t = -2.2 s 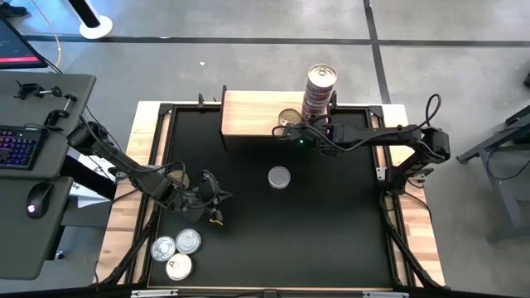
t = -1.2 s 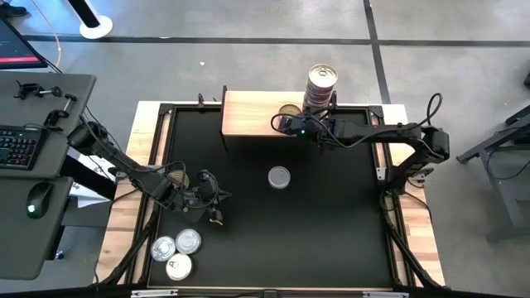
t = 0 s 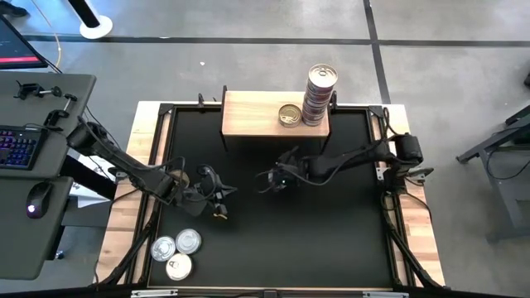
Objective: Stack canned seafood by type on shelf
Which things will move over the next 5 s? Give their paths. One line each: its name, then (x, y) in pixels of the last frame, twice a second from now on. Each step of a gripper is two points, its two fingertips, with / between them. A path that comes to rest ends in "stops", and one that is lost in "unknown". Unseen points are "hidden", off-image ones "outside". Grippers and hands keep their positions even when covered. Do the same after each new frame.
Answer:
silver can: (279, 177) (273, 191) (266, 205) (261, 213) (258, 213) (254, 214) (247, 209) (239, 205) hidden hidden hidden
left gripper: (238, 188)/(237, 190) (245, 199)/(244, 202) (252, 211)/(251, 214) (255, 217)/(254, 221) (253, 217)/(253, 220) (252, 216)/(251, 219) (242, 223)/(240, 227) (231, 230)/(230, 234) (210, 210)/(208, 213) (204, 202)/(203, 204) (203, 201)/(203, 204)
right gripper: (270, 176)/(277, 190) (269, 188)/(276, 202) (268, 199)/(275, 215) (266, 206)/(272, 223) (261, 206)/(268, 223) (256, 206)/(263, 223) (246, 202)/(254, 220) (236, 197)/(245, 216) (221, 191)/(230, 208) (218, 182)/(226, 200) (221, 179)/(228, 197)

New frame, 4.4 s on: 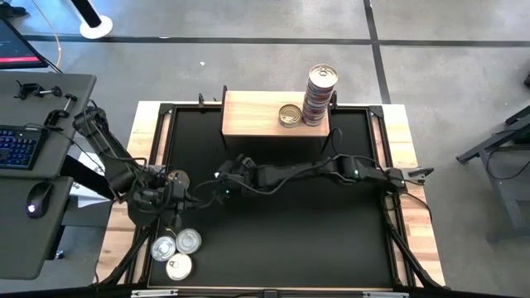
silver can: hidden hidden (243, 176) (252, 162) (261, 132) (261, 118) stops
left gripper: (205, 202)/(204, 204) (203, 202)/(202, 204) (206, 198)/(205, 201) (212, 194)/(211, 197) (224, 191)/(224, 194) (231, 190)/(231, 192) (232, 190)/(232, 191) (232, 190)/(232, 192) (232, 191)/(232, 193) (230, 190)/(230, 192) (228, 187)/(228, 190)
right gripper: (219, 182)/(226, 200) (218, 180)/(225, 199) (234, 171)/(240, 190) (252, 152)/(256, 173) (263, 122)/(263, 143) (263, 109)/(261, 129) (262, 110)/(260, 130) (263, 111)/(261, 130) (264, 110)/(263, 130) (261, 109)/(261, 124) (258, 108)/(259, 116)

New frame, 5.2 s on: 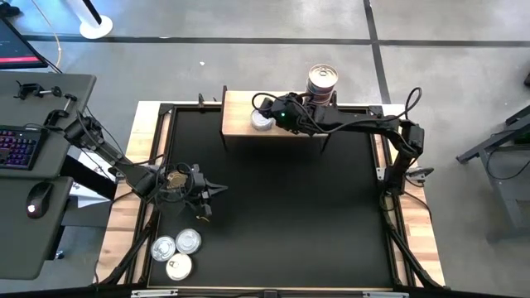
silver can: (188, 241) (188, 241) (188, 241) (189, 242) (213, 236) (255, 221) (266, 215) stops
left gripper: (228, 186)/(228, 189) (225, 195)/(223, 198) (213, 217)/(201, 223) (201, 232)/(180, 243) (220, 226)/(204, 242) (258, 210)/(247, 231) (265, 213)/(259, 228) (261, 222)/(259, 226) (261, 217)/(260, 219) stops
right gripper: (258, 108)/(258, 113) (258, 142)/(259, 147) (275, 205)/(277, 211) (302, 250)/(306, 254) (310, 254)/(314, 257) (298, 239)/(303, 244) (276, 219)/(284, 227) (264, 204)/(277, 215) stops

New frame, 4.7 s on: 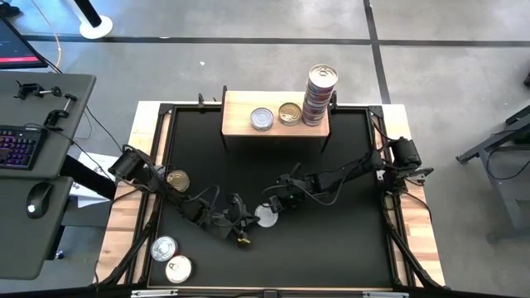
silver can: (266, 215) (264, 217) (262, 220) (261, 223) (261, 224) hidden hidden (251, 152) (257, 130) (261, 115) (261, 114)
left gripper: (260, 218)/(259, 219) (257, 220)/(257, 222) (255, 221)/(254, 224) (243, 220)/(242, 223) (233, 216)/(232, 218) (231, 213)/(230, 216) (232, 213)/(231, 215) (231, 206)/(230, 208) (231, 200)/(230, 203) (230, 197)/(229, 199) (229, 195)/(228, 196)
right gripper: (264, 204)/(277, 214) (264, 206)/(275, 215) (264, 209)/(272, 216) (266, 204)/(277, 212) (260, 209)/(276, 215) (254, 217)/(272, 221) (252, 218)/(270, 223) (248, 180)/(263, 172) (250, 139)/(265, 124) (253, 122)/(270, 110) (252, 121)/(271, 109)

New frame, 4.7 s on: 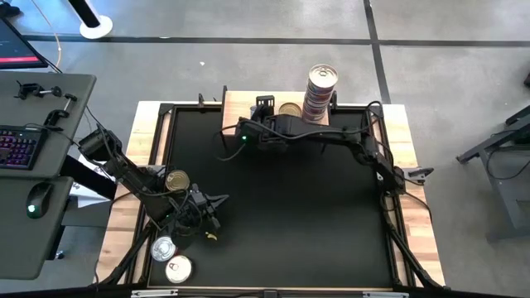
left gripper: (229, 195)/(229, 197) (229, 194)/(228, 196) (229, 193)/(228, 195) (218, 191)/(216, 194) (199, 188)/(196, 192) (189, 187)/(179, 195) (189, 183)/(174, 197) (188, 176)/(178, 195) (180, 171)/(176, 193) (177, 170)/(174, 193) (222, 180)/(216, 202)
right gripper: (253, 121)/(270, 109) (252, 121)/(271, 110) (251, 120)/(272, 110) (254, 124)/(276, 109) (260, 130)/(282, 108) (274, 154)/(293, 135) (307, 173)/(319, 158) (322, 176)/(331, 160) stops

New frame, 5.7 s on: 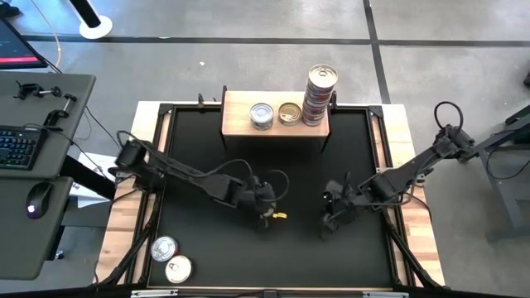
gold can: (264, 205) (264, 204) (264, 204) (264, 204) (264, 204) (264, 204) (262, 207) (261, 212) (260, 215) (258, 217) (256, 212)
left gripper: (267, 195)/(261, 215) (259, 209)/(261, 214) (261, 217)/(260, 220) (262, 214)/(261, 217) (260, 210)/(259, 213) (257, 206)/(257, 209) (257, 207)/(257, 210) stops
right gripper: (322, 209)/(327, 194) (283, 204)/(289, 191) (272, 183)/(280, 192) (265, 196)/(276, 205) (266, 197)/(276, 208) (267, 198)/(277, 211) (266, 199)/(275, 213) (263, 203)/(273, 219) (259, 206)/(271, 223) (255, 208)/(268, 224) (252, 204)/(265, 220)

